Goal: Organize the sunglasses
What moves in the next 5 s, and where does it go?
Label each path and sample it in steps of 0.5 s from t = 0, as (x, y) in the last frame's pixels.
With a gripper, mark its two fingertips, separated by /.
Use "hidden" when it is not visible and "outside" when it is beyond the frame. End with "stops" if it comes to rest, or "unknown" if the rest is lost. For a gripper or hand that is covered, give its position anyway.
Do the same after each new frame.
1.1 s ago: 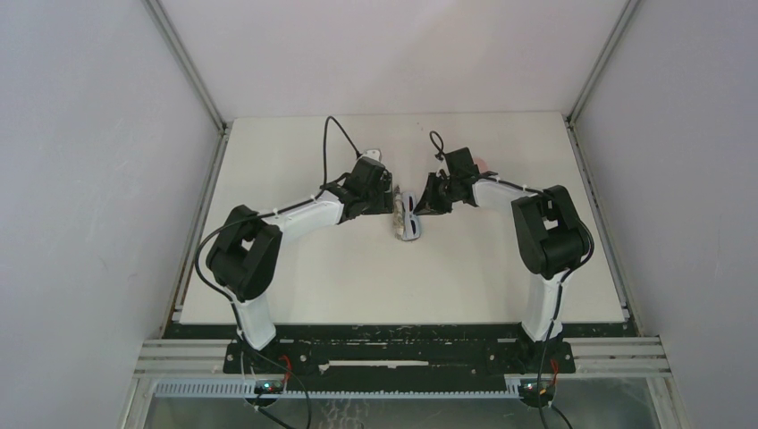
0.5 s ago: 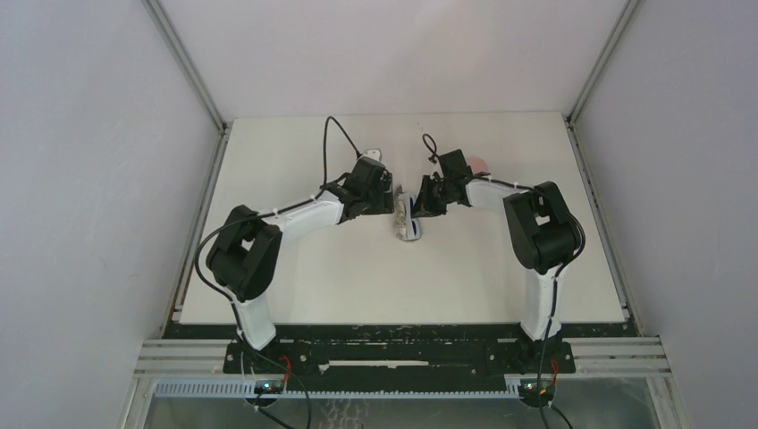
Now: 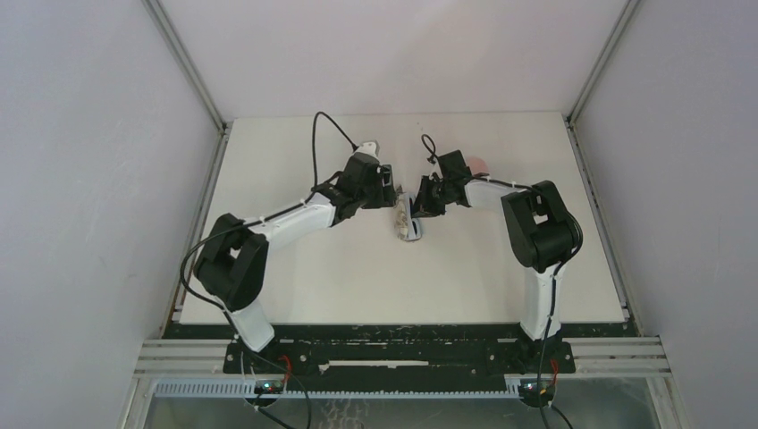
left gripper: (394, 204)/(393, 187) (401, 206)/(399, 190) (403, 210)/(402, 197) (404, 211)/(403, 200) (404, 211)/(403, 200) (404, 211)/(403, 200) (404, 211)/(403, 200) (404, 211)/(403, 200) (404, 211)/(403, 200) (406, 211)/(405, 200) (412, 210)/(411, 199)
right gripper: (412, 214)/(415, 217) (412, 214)/(415, 217) (412, 214)/(415, 216) (413, 213)/(416, 215) (415, 214)/(418, 216) (414, 216)/(417, 218) (413, 218)/(416, 220) (415, 217)/(418, 219) (427, 217)/(430, 220) (421, 221)/(424, 224) (419, 222)/(423, 224)

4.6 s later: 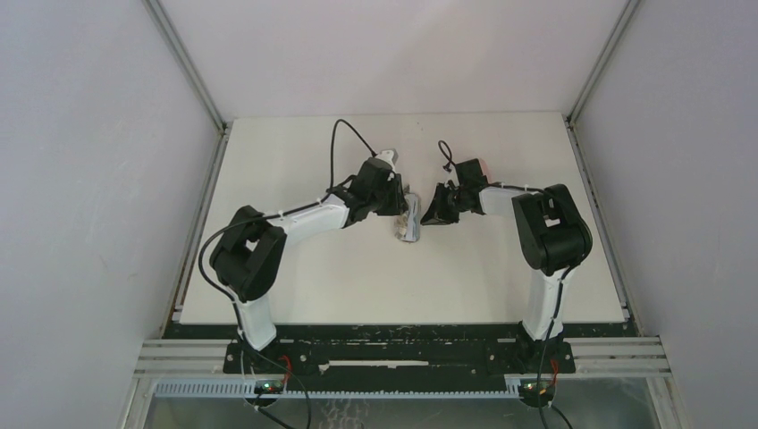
map-patterned glasses case: (407, 217) (410, 217) (409, 217) (409, 217) (409, 217) (410, 217) (415, 211) (431, 193) (439, 185) stops
left gripper: (407, 211)/(406, 200) (413, 210)/(413, 199) (417, 219)/(418, 207) (413, 217)/(417, 199) (416, 222)/(425, 198) (418, 227)/(433, 197) (423, 219)/(435, 189) (443, 197)/(446, 173) (451, 185)/(449, 163) (449, 178)/(445, 151) (403, 190)/(396, 157)
right gripper: (419, 222)/(423, 224) (419, 222)/(423, 224) (419, 222)/(423, 224) (431, 217)/(435, 221) (445, 219)/(452, 229) (459, 222)/(469, 238) (465, 224)/(476, 241) (469, 230)/(480, 246) (469, 231)/(480, 248) (478, 227)/(486, 248) (485, 226)/(493, 255)

